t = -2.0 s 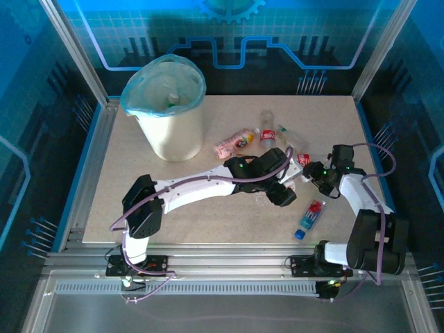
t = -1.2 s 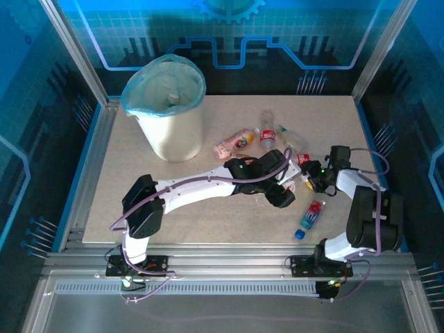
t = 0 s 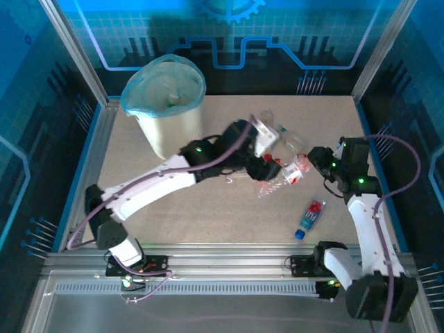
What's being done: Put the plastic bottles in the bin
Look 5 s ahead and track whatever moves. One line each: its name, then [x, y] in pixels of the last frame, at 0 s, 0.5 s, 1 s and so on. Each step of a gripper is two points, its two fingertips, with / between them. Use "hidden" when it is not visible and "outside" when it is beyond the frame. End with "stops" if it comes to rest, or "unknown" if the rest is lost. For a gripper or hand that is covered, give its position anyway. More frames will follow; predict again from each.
clear water bottle with white and red label: [284, 177] [234, 141] [183, 83] [169, 93] [168, 99] [168, 103] [170, 103] [173, 103] [176, 104] stops
robot's left gripper: [261, 150]/[276, 165] [189, 106]/[207, 113] [143, 105]/[162, 107] [137, 106]/[156, 105] [138, 106]/[157, 106] [138, 107]/[157, 106] [139, 107]/[157, 106] [162, 104]/[182, 110] [230, 129]/[244, 145] [280, 154]/[287, 169] [285, 170]/[290, 181]
robot's right gripper: [311, 153]/[315, 158] [251, 98]/[259, 99] [192, 42]/[201, 41] [163, 62]/[171, 60] [163, 77]/[172, 73] [159, 83]/[172, 78] [160, 83]/[175, 78] [210, 56]/[231, 53] [293, 140]/[309, 144] [317, 179]/[330, 187] [311, 195]/[322, 203]

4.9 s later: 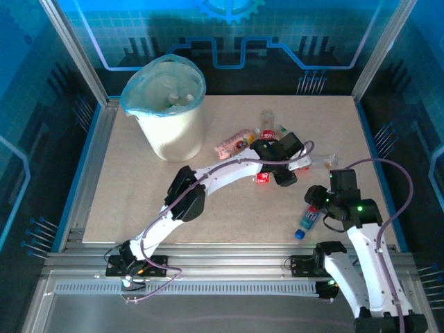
clear Coca-Cola bottle with red cap: [256, 176] [259, 178] [258, 185] [259, 191] [266, 195] [265, 191] [264, 189] [264, 189] [271, 191] stops
robot's left gripper: [285, 168]/[290, 179] [285, 174]/[288, 184] [282, 173]/[285, 184] [281, 168]/[286, 179] [273, 156]/[283, 163] [278, 169]/[288, 176] [278, 168]/[288, 175] [278, 163]/[288, 170] [276, 162]/[286, 169] [275, 154]/[286, 160] [267, 161]/[278, 165]
robot's right gripper: [311, 195]/[322, 203] [308, 194]/[319, 203] [305, 195]/[316, 204] [304, 195]/[316, 204] [303, 196]/[314, 204] [301, 197]/[312, 205] [300, 197]/[311, 205] [299, 197]/[311, 204] [296, 197]/[307, 204] stops

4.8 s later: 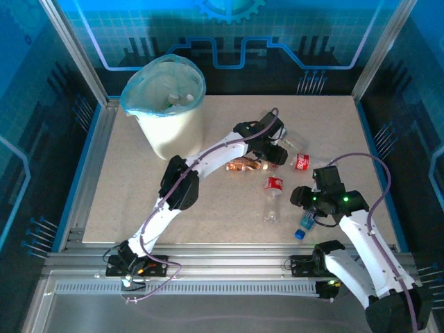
clear Coca-Cola bottle with red cap: [273, 193] [272, 194] [273, 194] [271, 195] [259, 181] [239, 144] [219, 106] [187, 71] [162, 69] [164, 87] [162, 91]
brown coffee bottle: [246, 164] [246, 169] [250, 174] [253, 176] [252, 176] [254, 176] stops
robot's left gripper: [270, 155]/[281, 160] [269, 163]/[279, 167] [274, 167]/[283, 171] [276, 170]/[284, 173] [279, 168]/[285, 171] [282, 118]/[288, 121] [215, 54]/[223, 57] [161, 14]/[171, 15] [134, 23]/[143, 22] [145, 49]/[154, 49] [147, 55]/[155, 56]
robot's right gripper: [295, 198]/[307, 205] [295, 198]/[307, 205] [295, 199]/[307, 206] [295, 200]/[307, 207] [294, 201]/[307, 208] [275, 173]/[288, 176] [229, 146]/[243, 144] [190, 122]/[203, 118] [190, 125]/[202, 121] [180, 136]/[193, 132] [180, 137]/[193, 132]

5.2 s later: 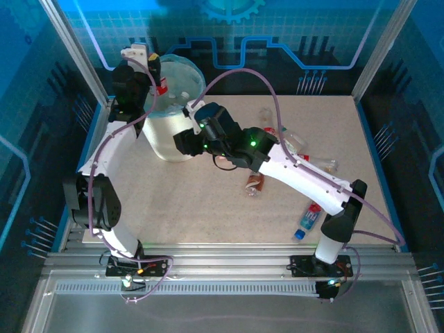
clear Coca-Cola bottle with red cap: [161, 92] [159, 93] [162, 94] [166, 94] [172, 95] [177, 96] [182, 98] [184, 104] stops
robot's left gripper: [142, 53]/[151, 54] [143, 54]/[152, 55] [153, 56]/[161, 58] [153, 56]/[162, 58] [155, 64]/[163, 66] [150, 59]/[159, 60] [167, 68]/[175, 68] [168, 76]/[178, 77] [176, 78]/[178, 78] [177, 89]/[181, 90] [161, 69]/[178, 70]
robot's right gripper: [178, 136]/[191, 132] [179, 139]/[192, 134] [178, 143]/[191, 138] [178, 143]/[191, 138] [179, 145]/[193, 140] [180, 146]/[194, 141] [181, 145]/[195, 141] [182, 146]/[195, 142] [182, 147]/[196, 142] [182, 147]/[196, 142] [185, 147]/[200, 143]

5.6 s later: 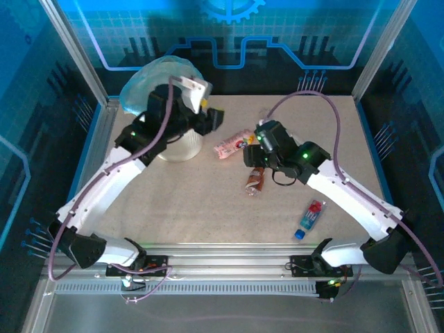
brown coffee bottle: [257, 178] [257, 178] [257, 178] [256, 175] [241, 170] [226, 171] [221, 173] [216, 163] [194, 118] [162, 75] [161, 79]
robot's left gripper: [205, 104]/[220, 112] [231, 163]/[244, 176] [221, 160]/[236, 173] [211, 153]/[229, 164] [201, 130]/[218, 134] [207, 141]/[220, 148] [203, 142]/[215, 145] [209, 146]/[215, 148] [165, 82]/[174, 82] [145, 55]/[154, 55] [150, 62]/[158, 63]
robot's right gripper: [249, 153]/[267, 153] [248, 172]/[271, 173] [245, 182]/[266, 183] [250, 185]/[264, 187] [232, 186]/[245, 181] [221, 191]/[231, 182] [219, 191]/[228, 181] [215, 190]/[227, 178] [213, 175]/[234, 159] [203, 174]/[224, 157] [177, 187]/[195, 166]

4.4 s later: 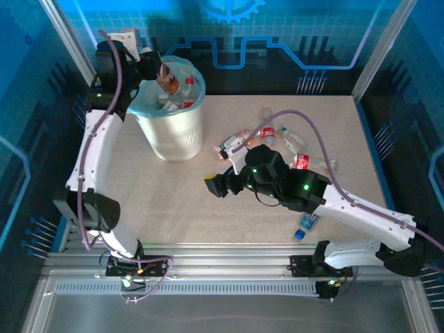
brown coffee bottle: [163, 74] [160, 76] [166, 87] [175, 82] [176, 79] [178, 79] [173, 80] [162, 78] [160, 88] [157, 94] [154, 93]
robot's left gripper: [144, 56]/[153, 55] [147, 56]/[156, 57] [149, 69]/[164, 71] [167, 69]/[178, 72] [166, 76]/[180, 79] [175, 66]/[186, 68] [165, 61]/[173, 62] [157, 65]/[165, 67] [152, 64]/[171, 71] [153, 72]/[170, 77] [127, 64]/[143, 62]
robot's right gripper: [207, 175]/[227, 158] [178, 182]/[198, 161] [179, 190]/[198, 169] [180, 190]/[199, 169] [182, 191]/[201, 170] [184, 194]/[201, 174] [183, 196]/[201, 175] [183, 196]/[201, 176] [185, 197]/[202, 177] stops

